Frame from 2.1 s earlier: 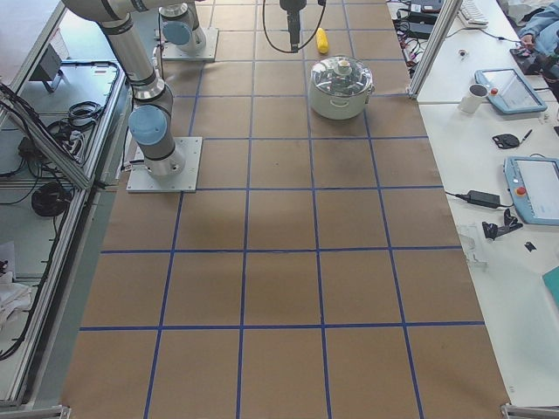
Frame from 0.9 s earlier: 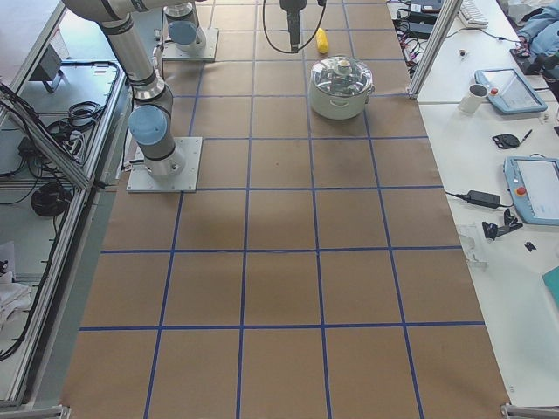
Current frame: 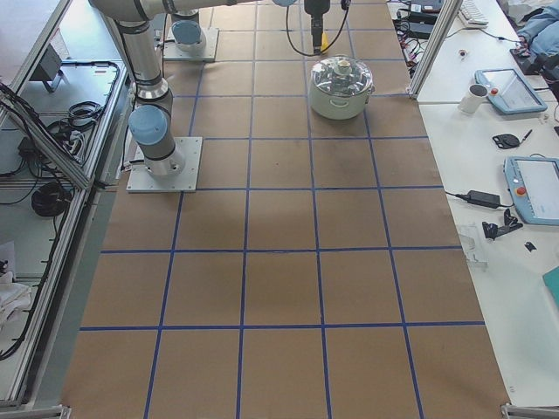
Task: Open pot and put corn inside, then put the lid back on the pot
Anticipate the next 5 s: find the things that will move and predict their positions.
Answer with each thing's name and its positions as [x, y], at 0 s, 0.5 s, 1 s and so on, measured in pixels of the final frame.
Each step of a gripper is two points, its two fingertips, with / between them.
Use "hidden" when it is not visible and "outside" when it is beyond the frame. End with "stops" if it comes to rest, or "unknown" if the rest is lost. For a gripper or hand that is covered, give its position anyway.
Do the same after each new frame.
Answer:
glass pot lid: [341, 76] [341, 76] [341, 76] [341, 76] [341, 76] [341, 76] [341, 76] [341, 73] [341, 69] [330, 59] [309, 53]
yellow corn cob: [322, 40] [322, 40] [322, 40] [322, 40] [322, 40] [322, 40] [322, 40] hidden hidden hidden [340, 24]
robot's left gripper: outside [322, 4]/[308, 9] [324, 16]/[308, 18] [329, 25]/[313, 26] [332, 33]/[315, 34] [332, 38]/[315, 38] [331, 42]/[315, 42] [327, 43]/[319, 43] [331, 30]/[323, 32] [333, 23]/[326, 24] [340, 24]/[334, 27]
robot's right gripper: [317, 41]/[317, 56] [339, 47]/[339, 62] [342, 54]/[342, 69] [344, 60]/[345, 75] [344, 64]/[346, 75] [344, 65]/[345, 75] [344, 65]/[345, 75] [344, 66]/[345, 74] [344, 61]/[346, 69] [334, 44]/[336, 51] [309, 37]/[312, 45]

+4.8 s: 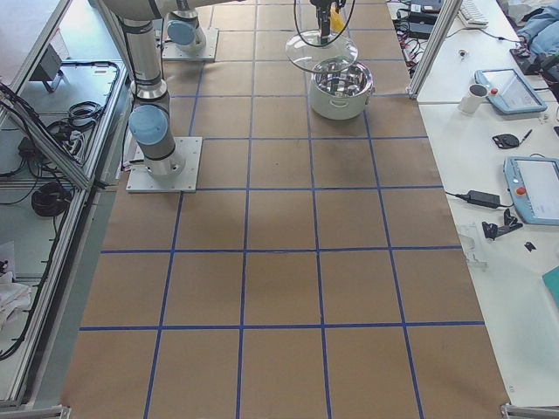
glass pot lid: [321, 51] [295, 56] [296, 58] [296, 61] [296, 61] [297, 61] [301, 59] [305, 57] [321, 60] [337, 63] [344, 67]
yellow corn cob: [335, 19] [345, 29] [344, 48] [343, 67] [344, 78] [346, 86] stops
robot's left gripper: [336, 22]/[329, 24] [345, 30]/[338, 34] [346, 53]/[339, 57] [345, 70]/[338, 73] [346, 70]/[338, 74] [352, 58]/[333, 67] [347, 27]/[329, 37] outside/[323, 9] outside outside outside
robot's right gripper: [322, 37]/[324, 45] [297, 42]/[299, 50] [297, 46]/[299, 54] [297, 47]/[299, 55] [297, 46]/[299, 55] [297, 46]/[299, 55] [299, 45]/[302, 53] [307, 41]/[310, 50] [325, 43]/[327, 51] [343, 51]/[345, 59] [346, 56]/[347, 64]

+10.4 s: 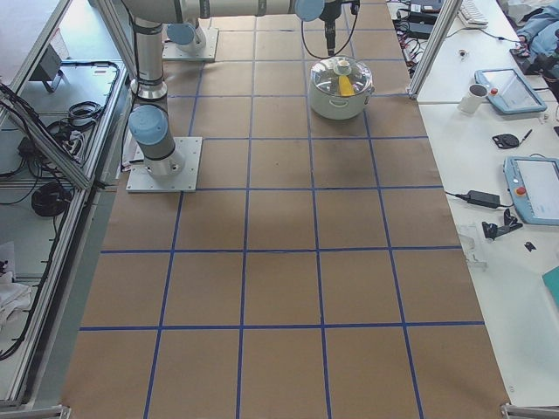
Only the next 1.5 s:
robot's right gripper: [331, 42]/[332, 57] [296, 42]/[296, 58] [287, 43]/[287, 58] [289, 43]/[289, 58]

